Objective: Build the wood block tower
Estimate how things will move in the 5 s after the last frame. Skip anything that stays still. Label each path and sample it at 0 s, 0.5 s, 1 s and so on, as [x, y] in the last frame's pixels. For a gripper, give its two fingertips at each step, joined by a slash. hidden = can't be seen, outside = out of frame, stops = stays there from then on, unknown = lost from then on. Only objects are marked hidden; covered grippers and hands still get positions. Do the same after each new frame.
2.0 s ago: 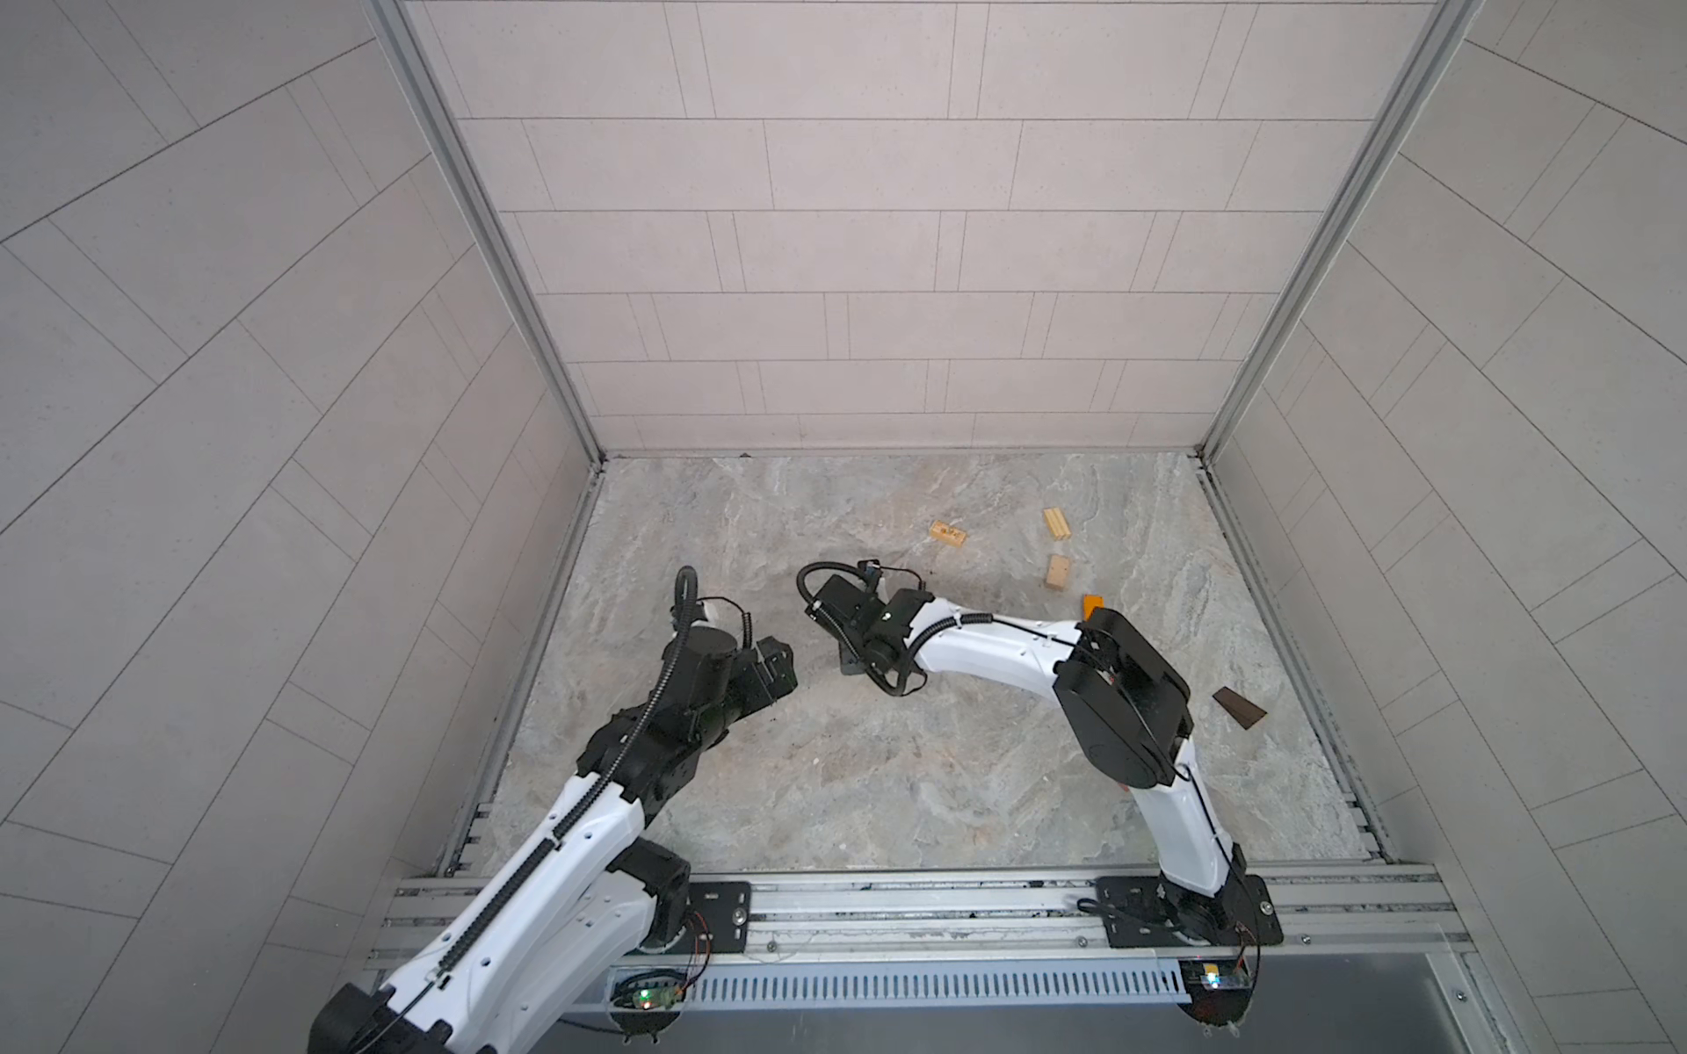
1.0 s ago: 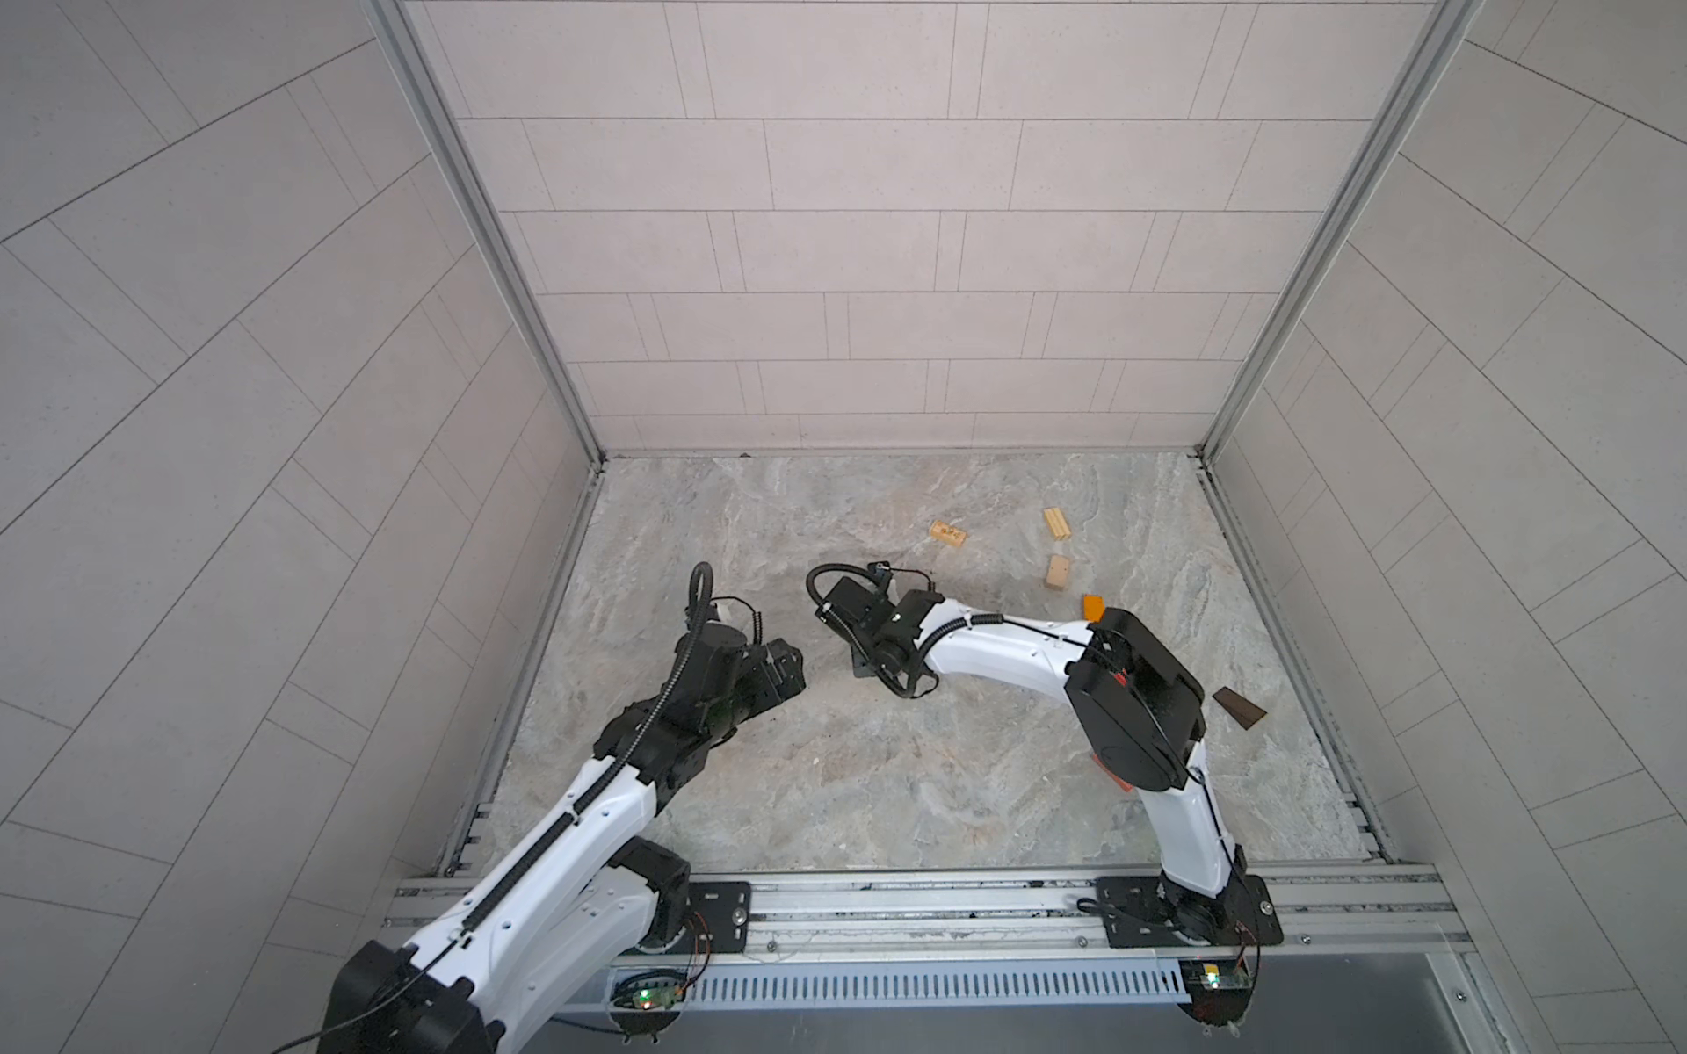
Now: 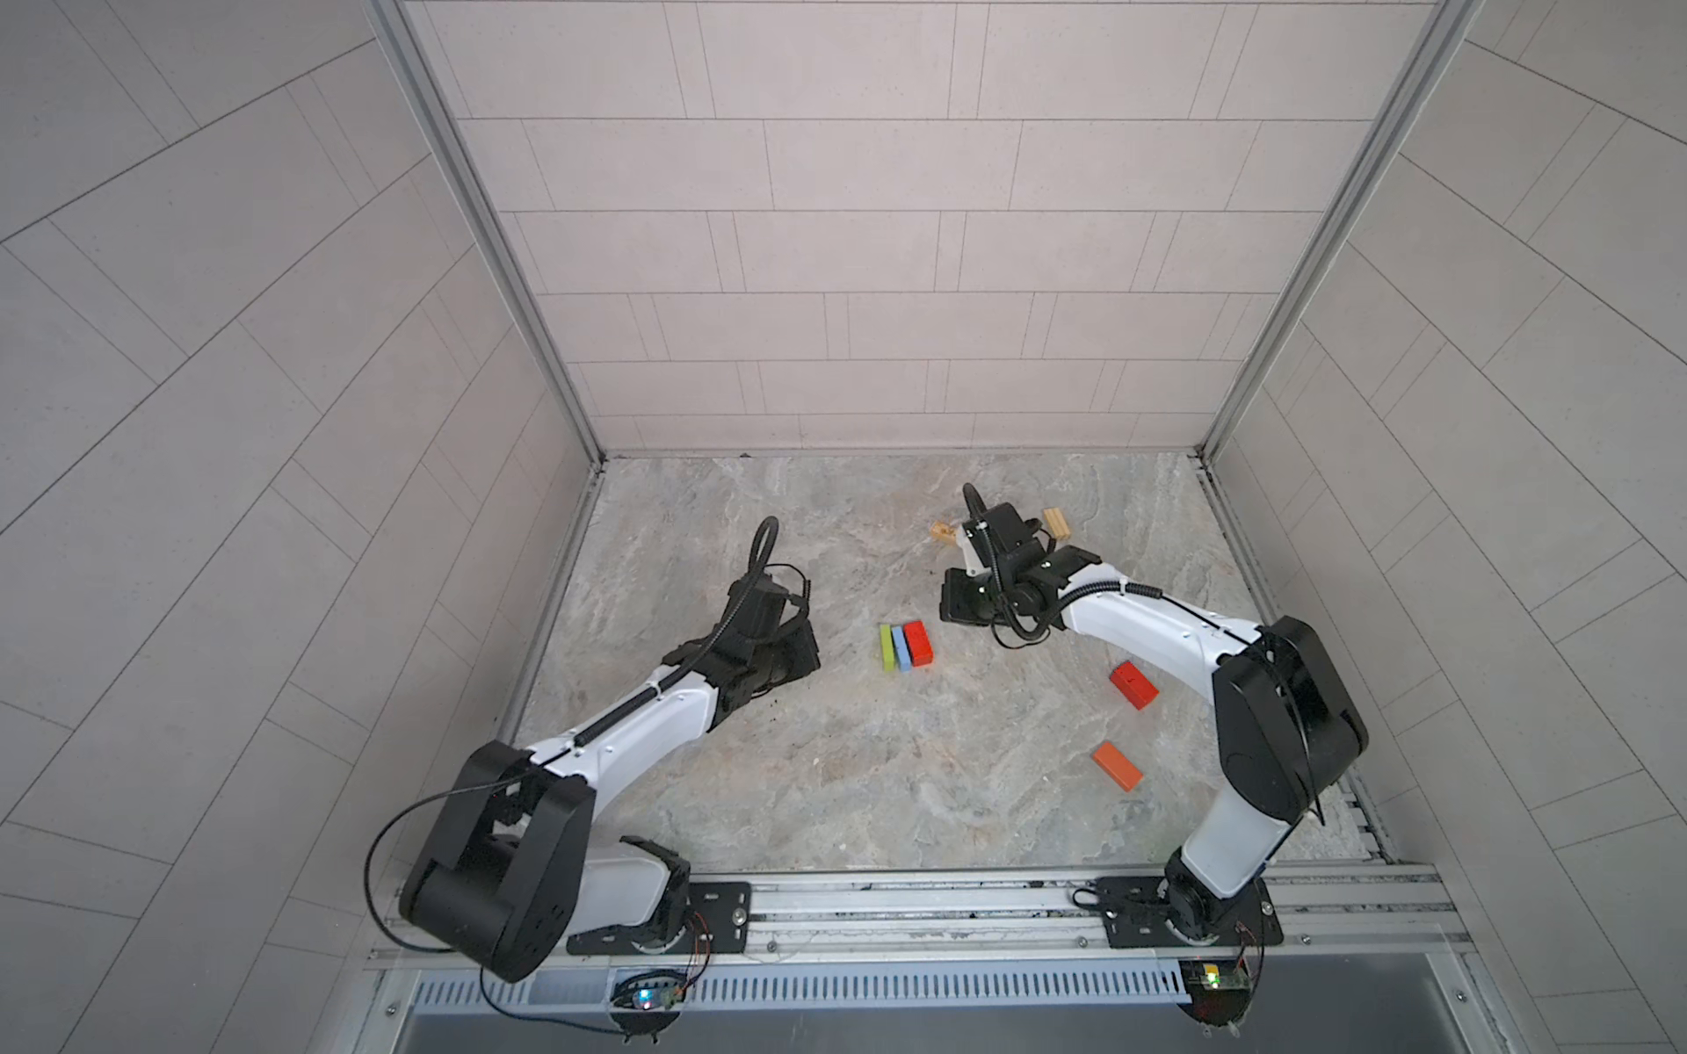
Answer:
left gripper: [812, 651]/[817, 667] [842, 649]/[845, 662] [871, 646]/[872, 658] [888, 646]/[888, 656] [886, 647]/[886, 657] [883, 648]/[883, 659] [882, 648]/[882, 659] [876, 650]/[876, 663] [853, 658]/[855, 682] [830, 667]/[833, 701] [825, 668]/[828, 704]
right gripper: [944, 609]/[944, 619] [937, 616]/[938, 627] [930, 624]/[933, 635] [925, 630]/[928, 640] [931, 625]/[933, 635] [936, 623]/[938, 631] [926, 638]/[929, 648] [940, 630]/[945, 637] [985, 576]/[1002, 582] [1031, 522]/[1060, 527] [1035, 519]/[1065, 522]

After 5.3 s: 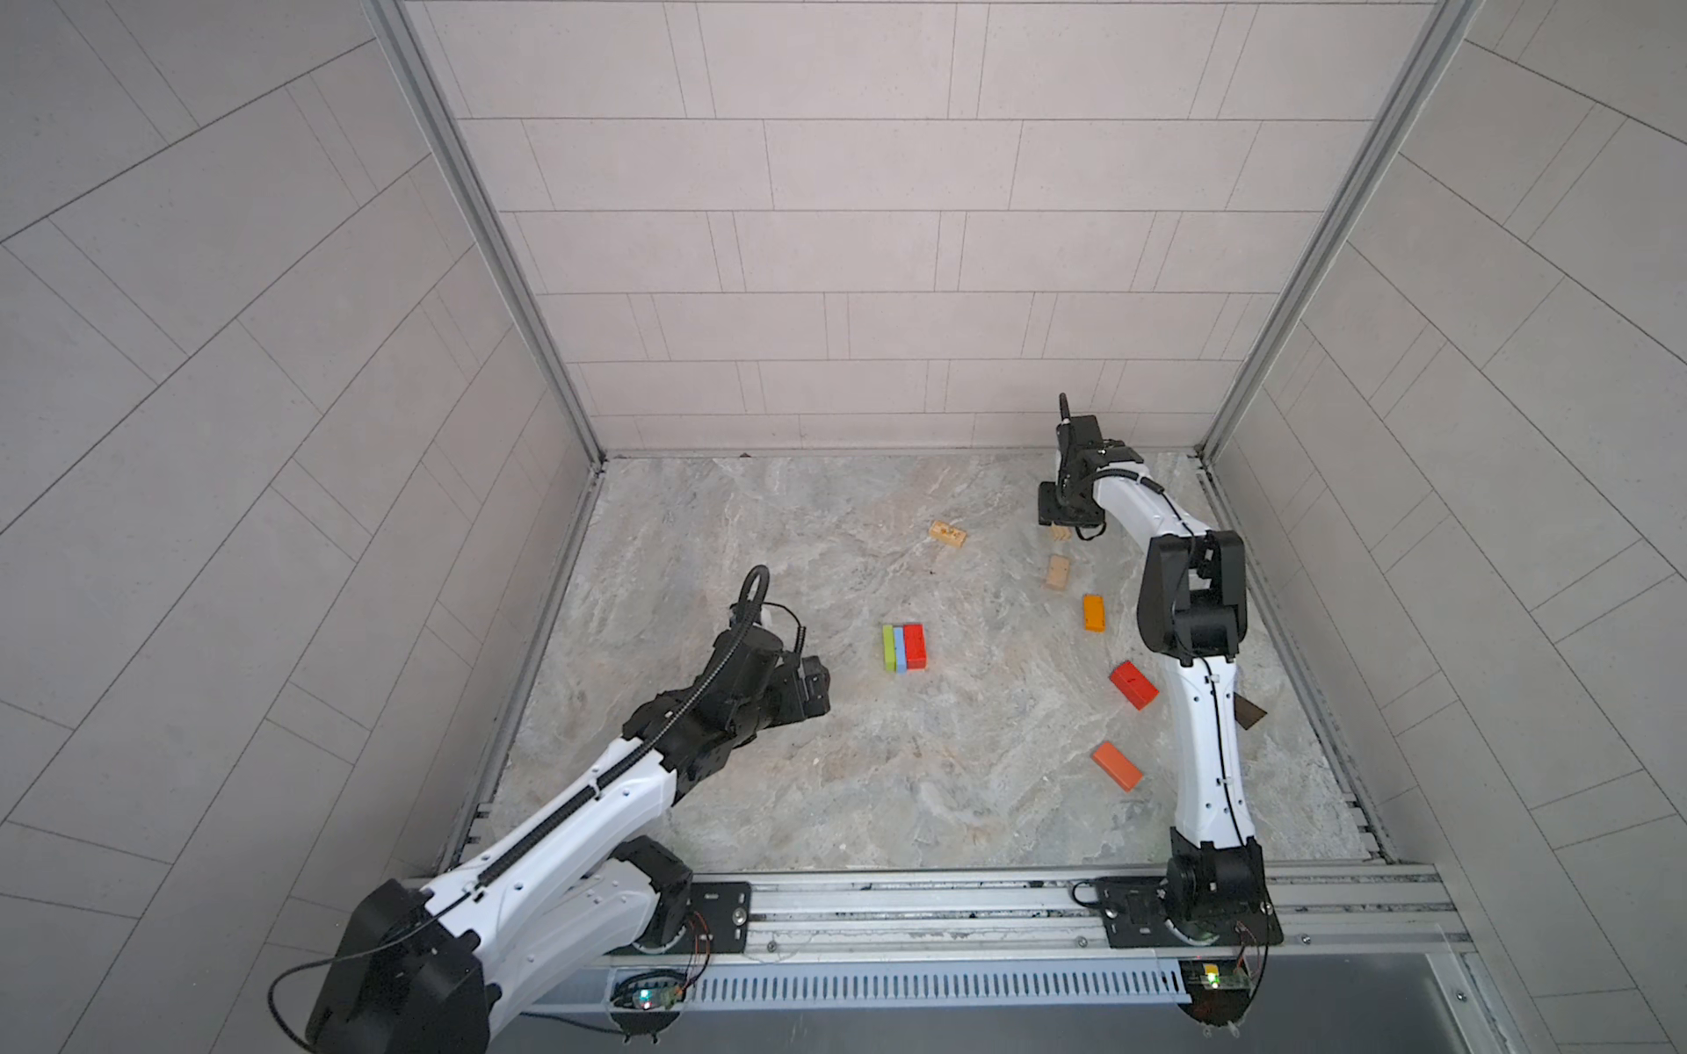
plain light wood block: [1057, 522] [1049, 530] [1007, 545] [963, 575] [937, 587] [933, 588] [933, 588] hidden [909, 581] [910, 603] [902, 626]
left gripper: [822, 669]/[825, 706] [822, 648]/[822, 688] [858, 615]/[849, 653] [909, 611]/[898, 643] [928, 597]/[922, 628] [932, 588]/[928, 618] [931, 586]/[928, 614] [915, 585]/[912, 611] [906, 581]/[902, 606] [905, 597]/[901, 619] [897, 617]/[896, 638]
right gripper: [1041, 519]/[1068, 522] [1039, 522]/[1062, 524] [999, 533]/[1014, 549] [957, 558]/[973, 579] [934, 574]/[948, 591] [931, 577]/[944, 593] [932, 575]/[944, 591] [958, 557]/[971, 577] [994, 562]/[1009, 584] [1006, 579]/[1018, 599] [1010, 585]/[1019, 602]

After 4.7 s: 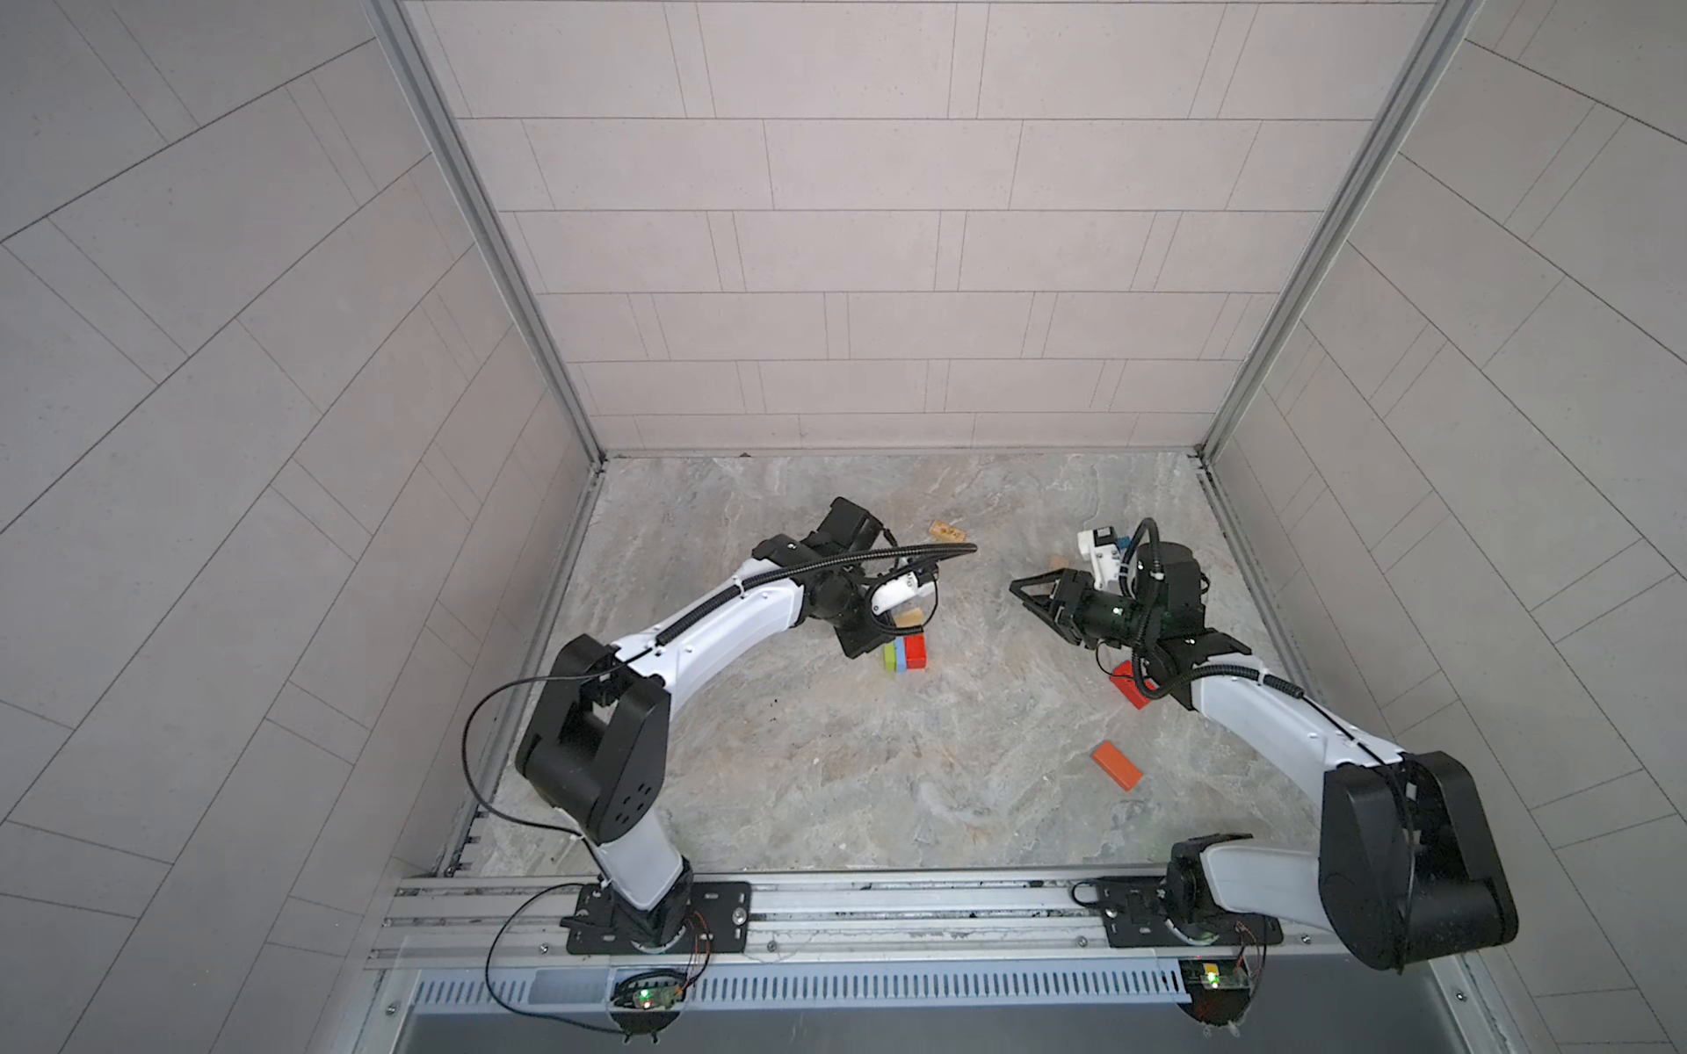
left gripper: [902, 609]/[899, 630] [894, 622]/[894, 643] [902, 617]/[902, 638] [905, 614]/[905, 635] [906, 614]/[906, 635] [904, 614]/[904, 635] [902, 614]/[902, 635] [902, 614]/[902, 638] [900, 602]/[902, 637] [892, 575]/[889, 613] [863, 546]/[855, 590]
right gripper: [1010, 582]/[1020, 601] [1010, 588]/[1017, 603] [1007, 590]/[1017, 606] [1007, 590]/[1017, 606] [1007, 591]/[1017, 607] [1007, 596]/[1017, 611] [1007, 596]/[1017, 611] [1007, 596]/[1017, 611] [1009, 591]/[1019, 607] [1011, 568]/[1023, 586] [991, 540]/[1010, 558]

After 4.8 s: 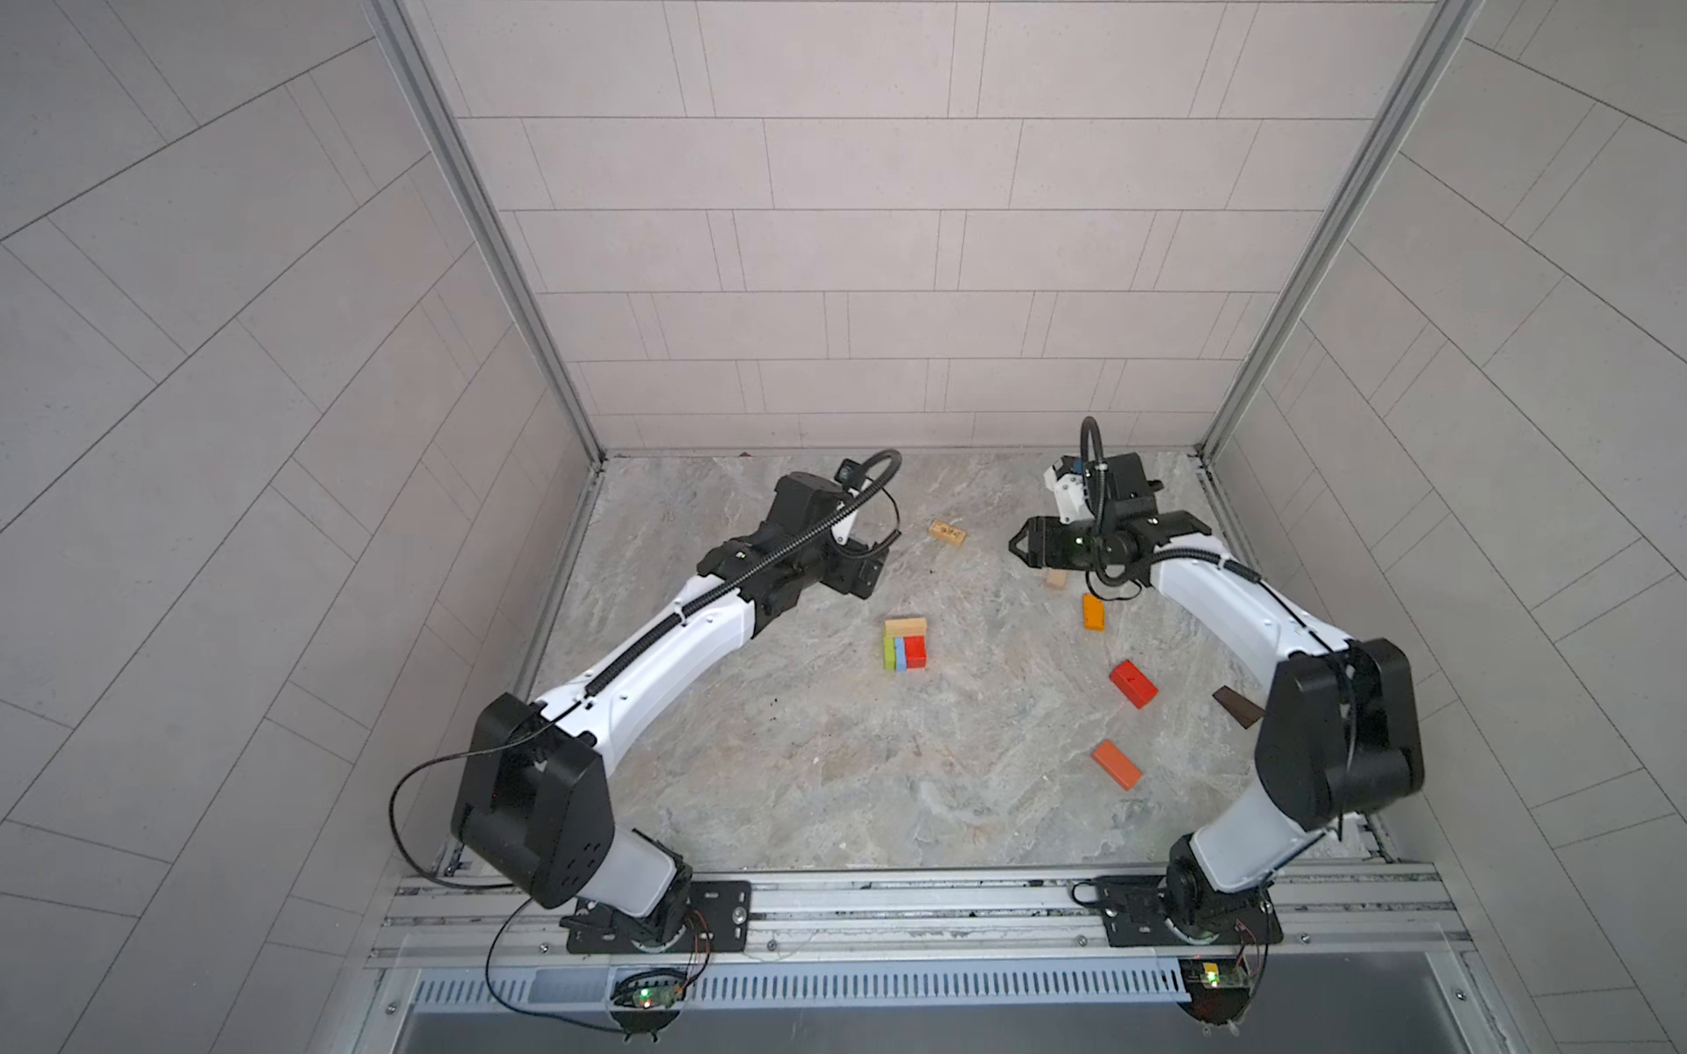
patterned light wood block: [949, 535] [949, 535] [949, 535] [949, 535] [945, 533] [942, 530] [943, 541] [942, 561] [935, 568] [929, 568] hidden
left gripper: [883, 548]/[870, 593] [834, 543]/[834, 586] [808, 541]/[816, 584] [812, 543]/[820, 585] [803, 541]/[813, 583] [797, 538]/[809, 580] [809, 541]/[819, 581] [884, 561]/[884, 603] [921, 569]/[917, 610] [927, 568]/[924, 601] [926, 568]/[924, 596]
right gripper: [1010, 543]/[1028, 564] [963, 535]/[984, 549] [938, 531]/[959, 540] [939, 532]/[960, 542] [940, 532]/[958, 545] [943, 532]/[957, 545] [948, 546]/[955, 559] [941, 574]/[947, 585] [934, 585]/[937, 597] stops

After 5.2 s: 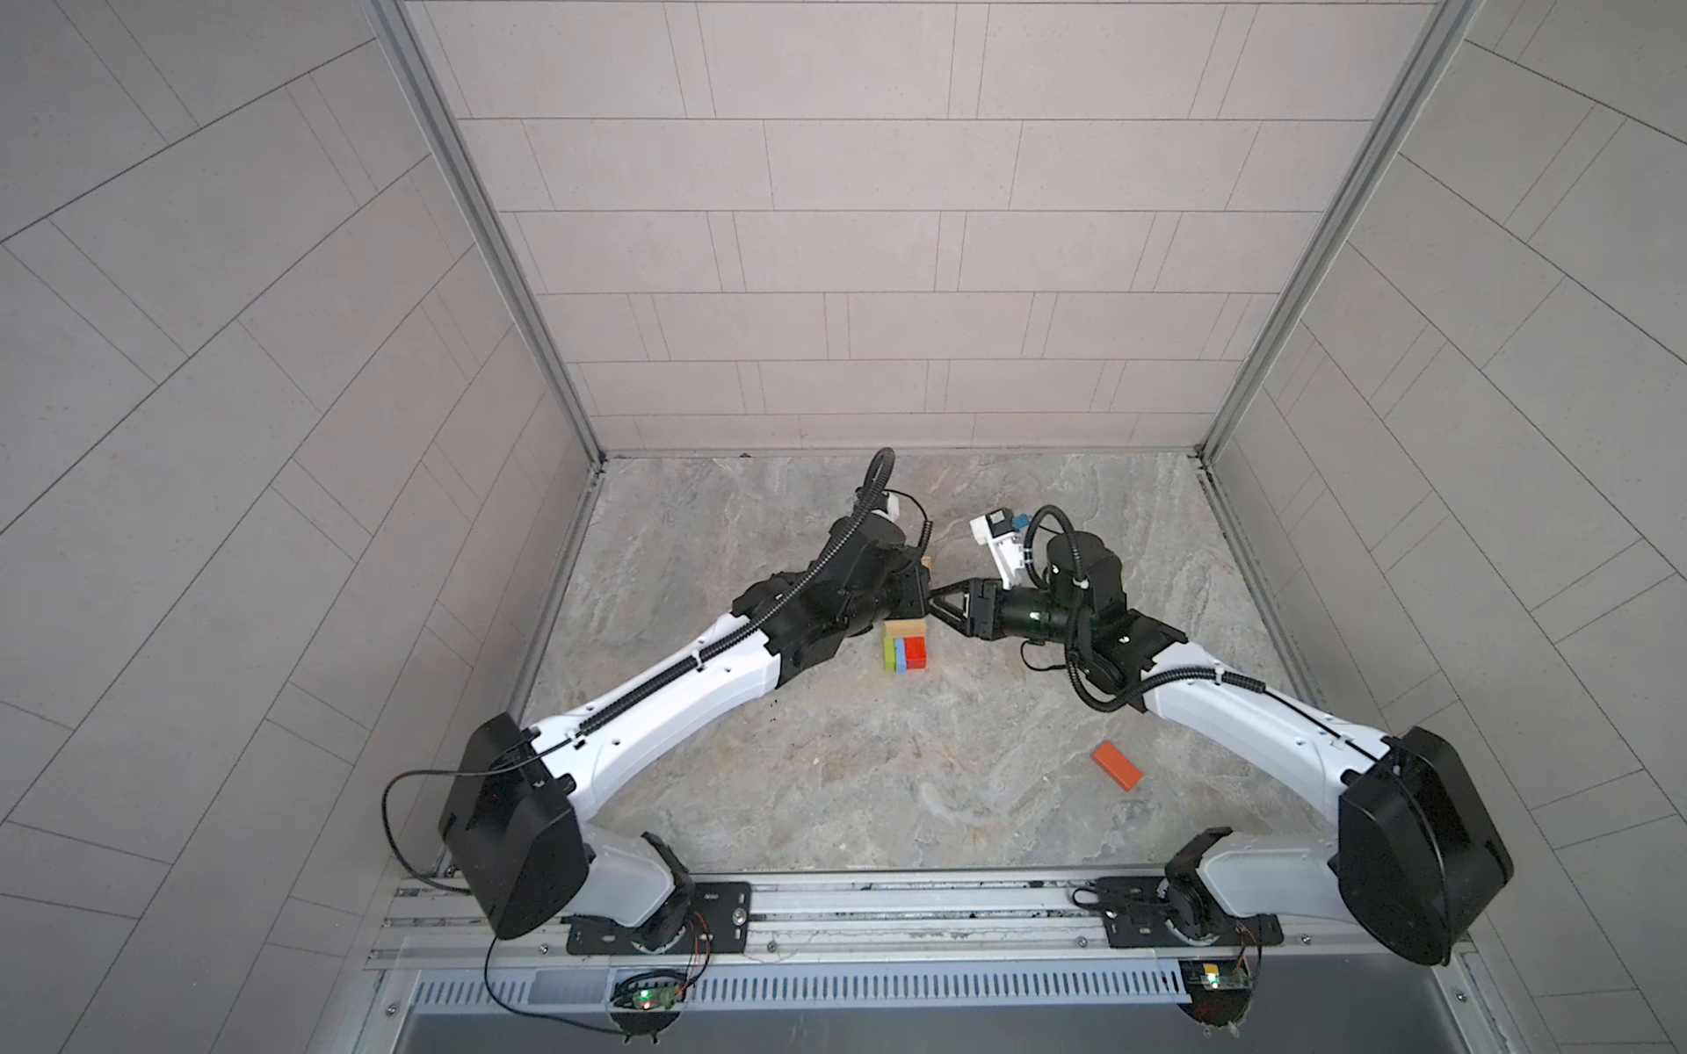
patterned light wood block: hidden [931, 609] hidden hidden hidden hidden hidden hidden hidden hidden [907, 646]
left gripper: [925, 569]/[923, 596] [936, 593]/[920, 619] [925, 619]/[912, 643] [907, 627]/[904, 648] [899, 630]/[899, 651] [907, 635]/[907, 656] [907, 635]/[907, 656] [907, 635]/[907, 656] [907, 634]/[907, 658] [910, 627]/[909, 656] [912, 618]/[903, 650]
right gripper: [928, 590]/[928, 609] [959, 601]/[962, 614] [983, 624]/[983, 635] [988, 619]/[988, 630] [988, 619]/[991, 630] [1012, 619]/[1015, 630] [1023, 617]/[1025, 628] [1025, 617]/[1028, 627] [1025, 617]/[1028, 627] [1030, 616]/[1034, 627] [1051, 609]/[1057, 626]

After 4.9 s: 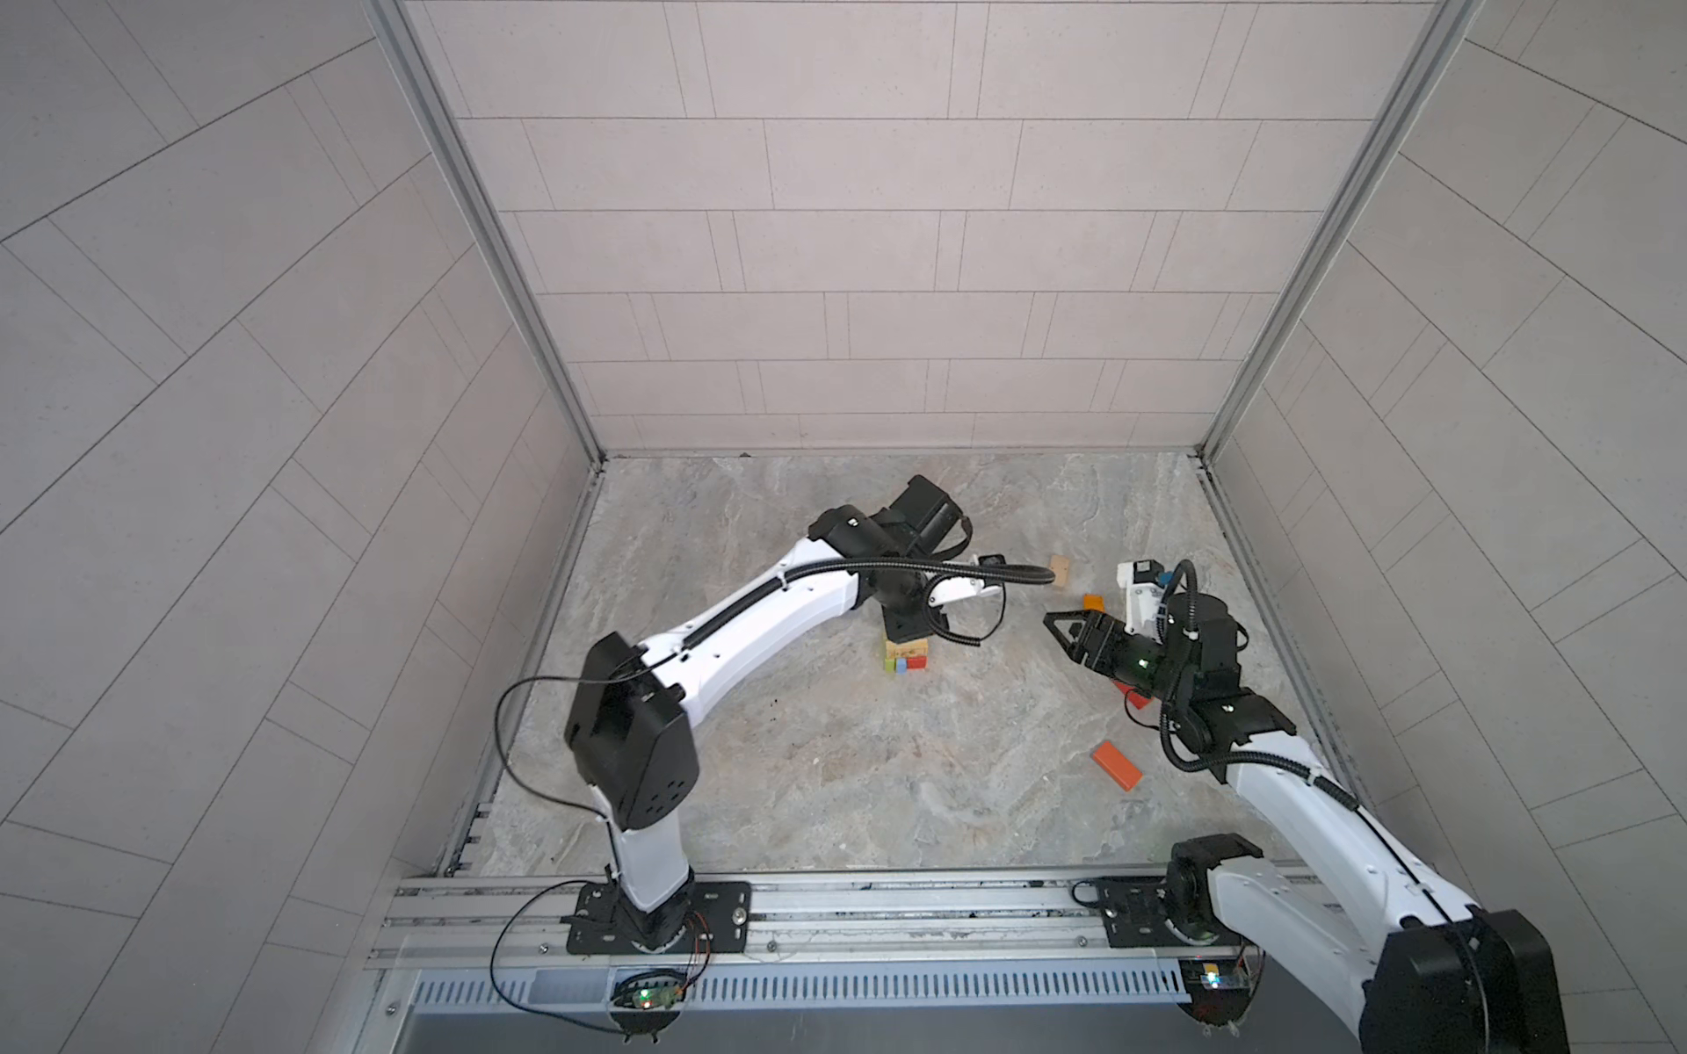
left gripper: [912, 611]/[909, 640] [909, 636]/[887, 676] [863, 650]/[859, 703] [809, 646]/[822, 696] [805, 653]/[818, 704] [808, 655]/[818, 705] [805, 661]/[815, 710] [805, 669]/[814, 716] [778, 682]/[791, 730] stops
right gripper: [1044, 614]/[1049, 627] [1070, 596]/[1078, 620] [1065, 571]/[1074, 592] [1030, 567]/[1060, 574] [1030, 572]/[1062, 575] [1034, 572]/[1059, 577] [1011, 576]/[1035, 581] [948, 596]/[971, 601] [886, 653]/[910, 653] [872, 650]/[895, 650] [867, 648]/[891, 648]

